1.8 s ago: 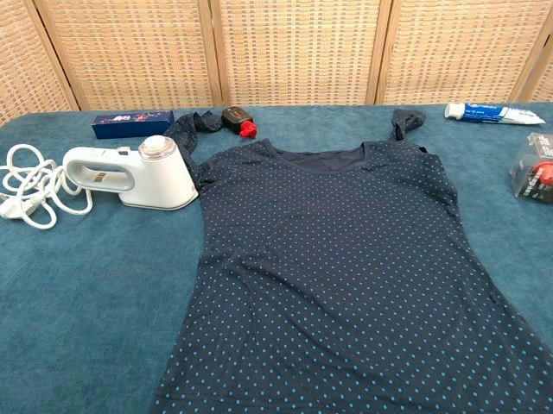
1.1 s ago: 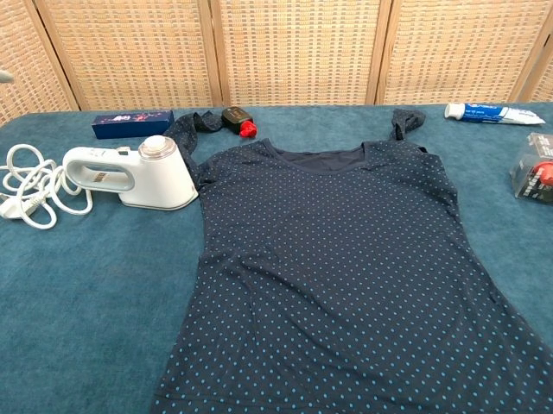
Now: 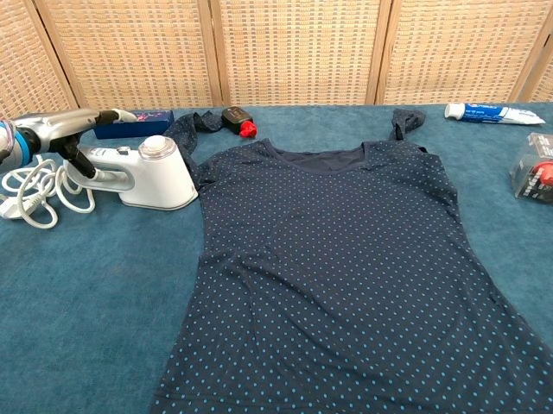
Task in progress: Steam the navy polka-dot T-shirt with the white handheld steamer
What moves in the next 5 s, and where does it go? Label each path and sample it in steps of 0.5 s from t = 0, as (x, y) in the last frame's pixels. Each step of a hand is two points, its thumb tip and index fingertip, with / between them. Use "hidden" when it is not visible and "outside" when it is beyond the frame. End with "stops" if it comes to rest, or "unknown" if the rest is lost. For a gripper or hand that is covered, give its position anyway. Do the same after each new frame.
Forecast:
white handheld steamer: (138, 174) (140, 173) (143, 168) (146, 159) (174, 144) (273, 174) (343, 242) (353, 298) (344, 342) (296, 339) (270, 317)
left robot hand: (115, 178)/(137, 119) (121, 172)/(143, 120) (130, 168)/(144, 134) (133, 159)/(145, 130) (156, 147)/(169, 109) (246, 171)/(272, 130) (310, 220)/(346, 192) (323, 268)/(359, 253) (317, 306)/(351, 301) (265, 307)/(302, 302) (242, 285)/(277, 279)

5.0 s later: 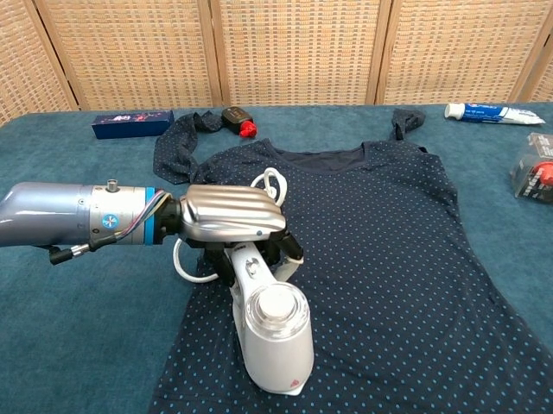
white handheld steamer: (270, 317) (312, 347) (285, 302) (264, 269) (268, 292) (276, 317) (255, 280) (251, 212) (297, 222) (307, 253) (303, 288)
left robot hand: (242, 285)/(277, 279) (283, 312)/(316, 304) (262, 272)/(291, 260) (245, 241)/(271, 229) (249, 260)/(276, 249) (256, 281)/(283, 271) (236, 250)/(261, 239) (233, 195)/(256, 176) (278, 206)/(298, 188) (287, 232)/(309, 218) (282, 259)/(307, 246)

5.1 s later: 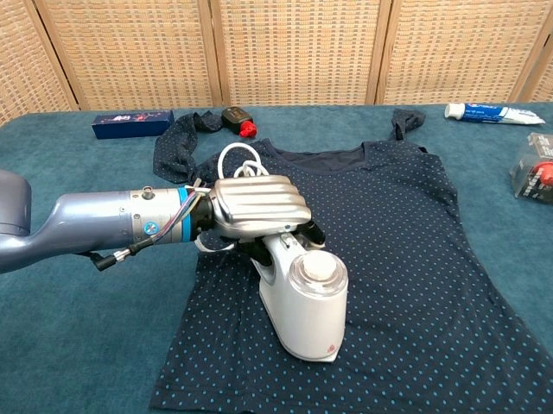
white handheld steamer: (302, 295) (271, 245) (287, 272) (303, 299) (285, 278) (252, 235) (253, 231) (281, 261) (289, 286) (268, 300) (245, 299)
left robot hand: (281, 264)/(307, 252) (253, 222)/(276, 209) (267, 243)/(292, 231) (282, 265)/(308, 255) (266, 248)/(290, 237) (234, 212)/(257, 199) (235, 210)/(258, 197) (261, 236)/(284, 223) (268, 255)/(294, 243) (250, 265)/(276, 255) (227, 264)/(255, 255)

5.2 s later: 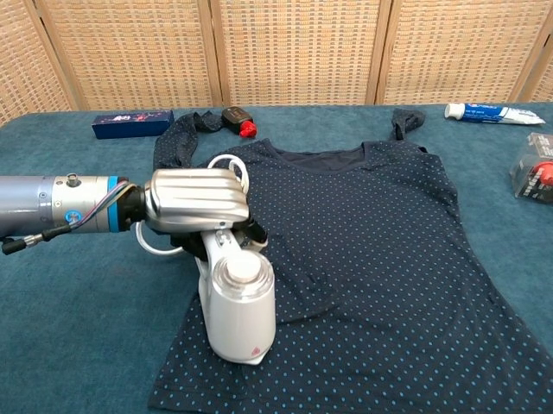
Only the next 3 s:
white handheld steamer: (235, 295) (179, 116) (100, 110) (95, 151) (99, 181) (95, 196) (95, 196)
left robot hand: (218, 260)/(245, 252) (156, 114)/(171, 83) (81, 113)/(92, 83) (80, 155)/(92, 130) (83, 184)/(101, 154) (73, 198)/(111, 136) (46, 198)/(90, 119)

